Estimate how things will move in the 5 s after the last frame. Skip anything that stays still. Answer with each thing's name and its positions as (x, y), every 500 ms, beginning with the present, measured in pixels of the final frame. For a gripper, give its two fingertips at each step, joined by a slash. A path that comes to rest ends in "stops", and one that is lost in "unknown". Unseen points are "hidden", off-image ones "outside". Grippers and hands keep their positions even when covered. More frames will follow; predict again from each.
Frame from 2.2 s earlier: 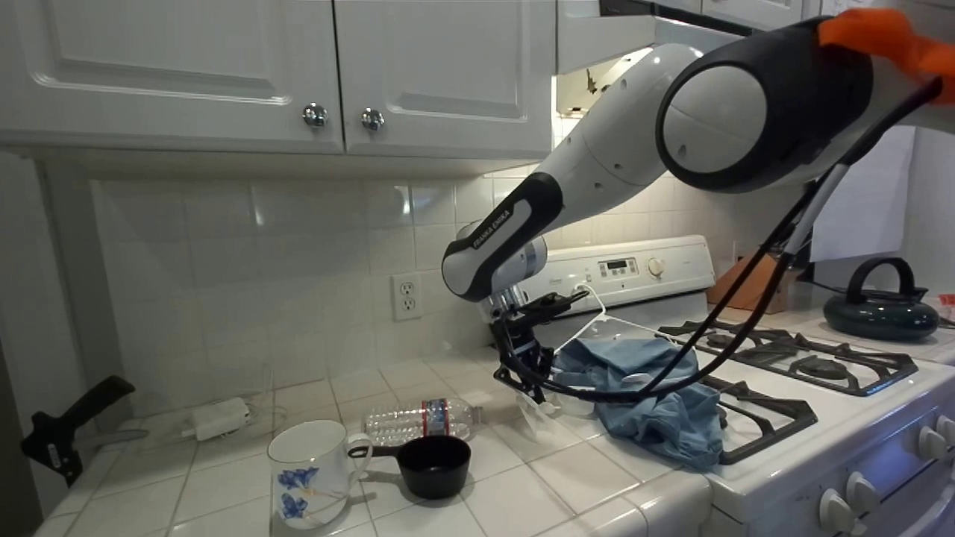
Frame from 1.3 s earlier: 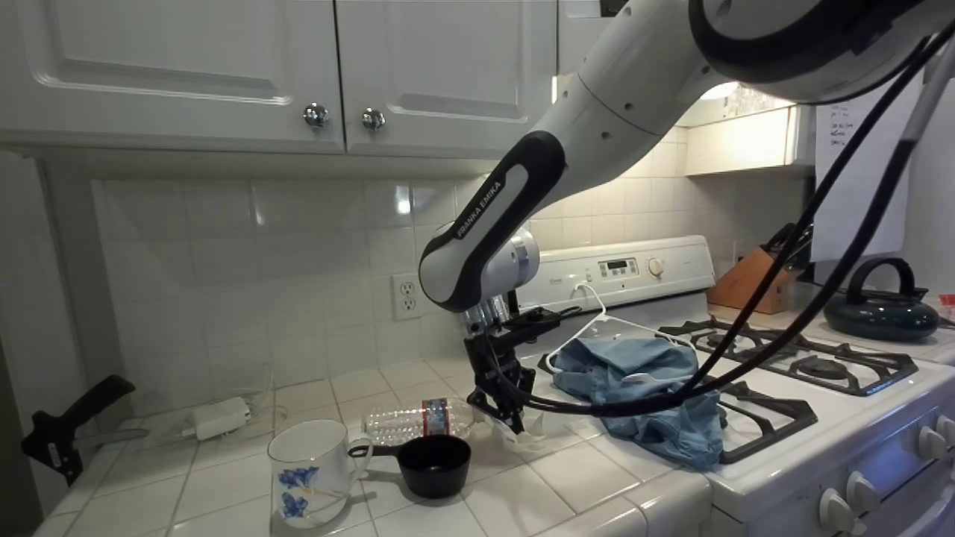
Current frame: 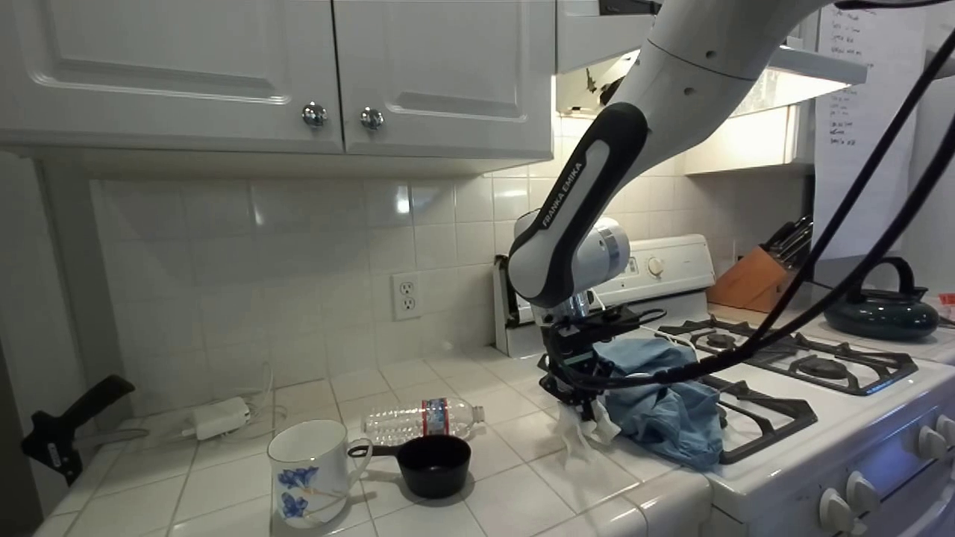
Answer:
white paper towel: (588, 427) (566, 413) (557, 403) (531, 408) (545, 413) (596, 419) stops
gripper: (591, 420)/(590, 420) (551, 409)/(551, 409) (544, 400)/(543, 401) (531, 407)/(531, 408) (552, 414)/(552, 414) (605, 427)/(605, 427) (613, 419)/(597, 427) (618, 377)/(584, 399) (586, 374)/(562, 403) (553, 379)/(550, 412) (541, 380)/(543, 413)

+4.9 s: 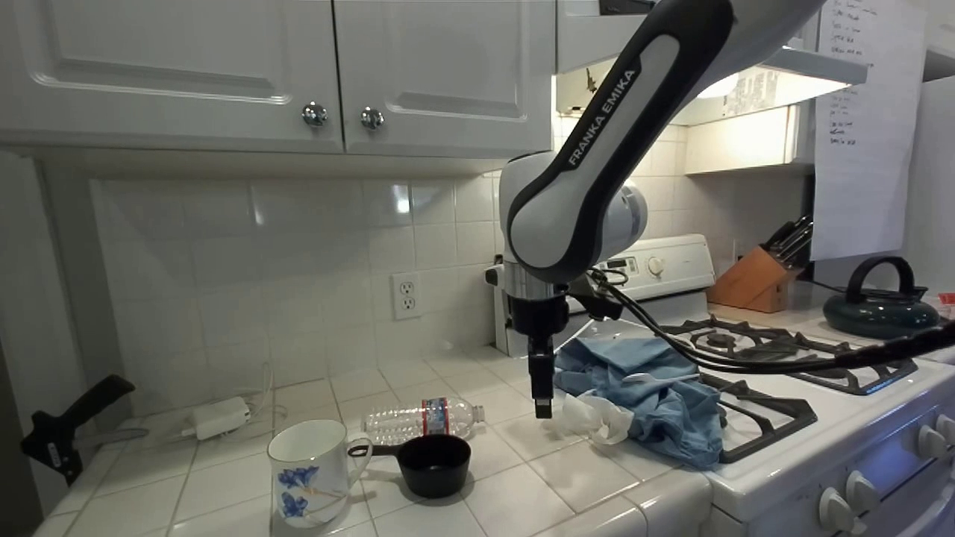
gripper: (543, 382)/(544, 414) (520, 372)/(529, 404) (502, 382)/(514, 413) (488, 388)/(498, 419) (476, 394)/(485, 423) (476, 399)/(484, 425) (477, 406)/(484, 428) (479, 412)/(483, 427) (479, 415)/(482, 425) (483, 411)/(486, 421) (494, 404)/(498, 414)

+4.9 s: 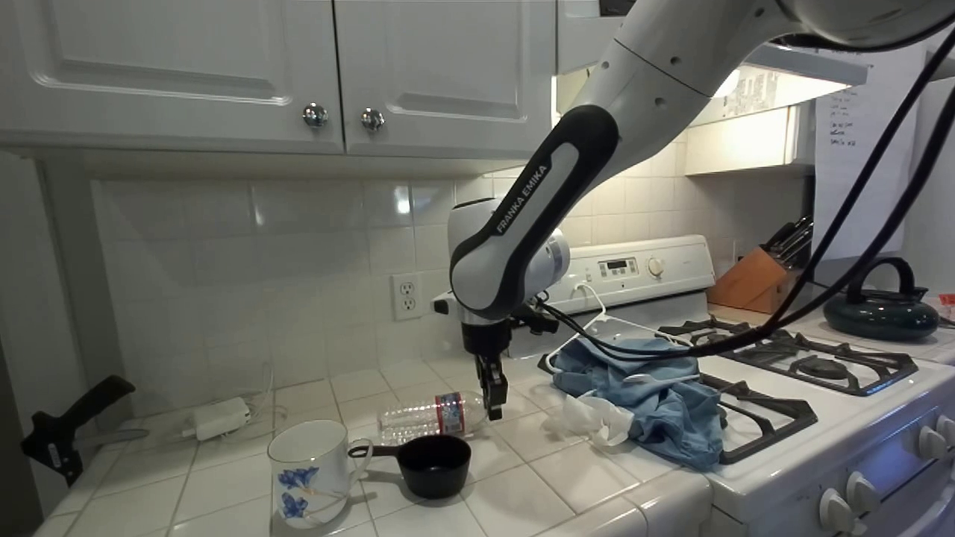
clear plastic water bottle: (436, 418) (450, 408) (465, 396) (482, 380) (494, 354) (506, 330) (517, 331) (523, 342) (524, 350) stops
gripper: (492, 405)/(496, 416) (502, 388)/(508, 397) (510, 365)/(517, 374) (524, 339)/(533, 347) (522, 300)/(532, 306) (522, 272)/(534, 276) (523, 271)/(535, 273) (529, 290)/(542, 291) (532, 300)/(545, 303) (528, 301)/(540, 304) (520, 301)/(533, 302)

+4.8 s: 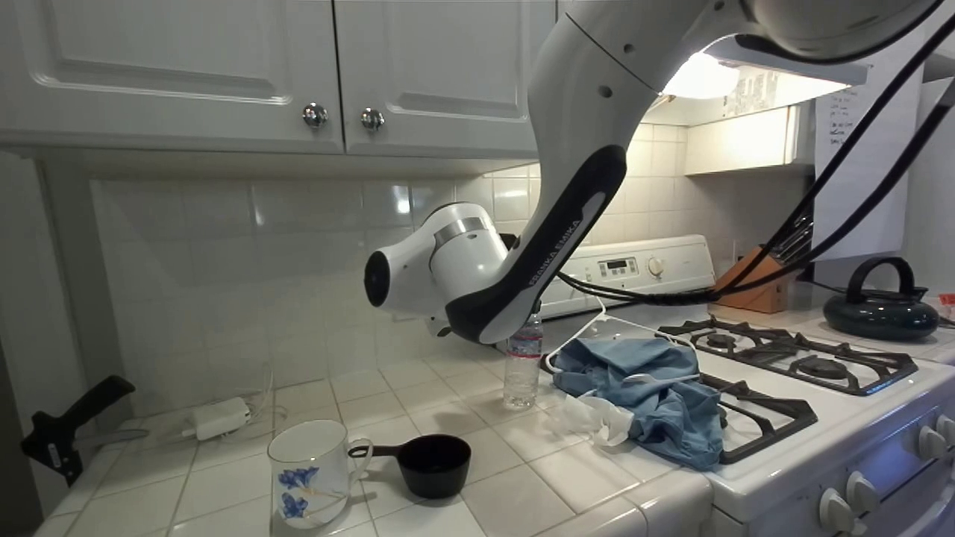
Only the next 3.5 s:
gripper: (524, 301)/(536, 303) (516, 301)/(529, 302) (518, 298)/(531, 300) (508, 291)/(536, 294) (494, 285)/(531, 290) (485, 273)/(523, 284) (533, 270)/(569, 287) (613, 287)/(645, 309)

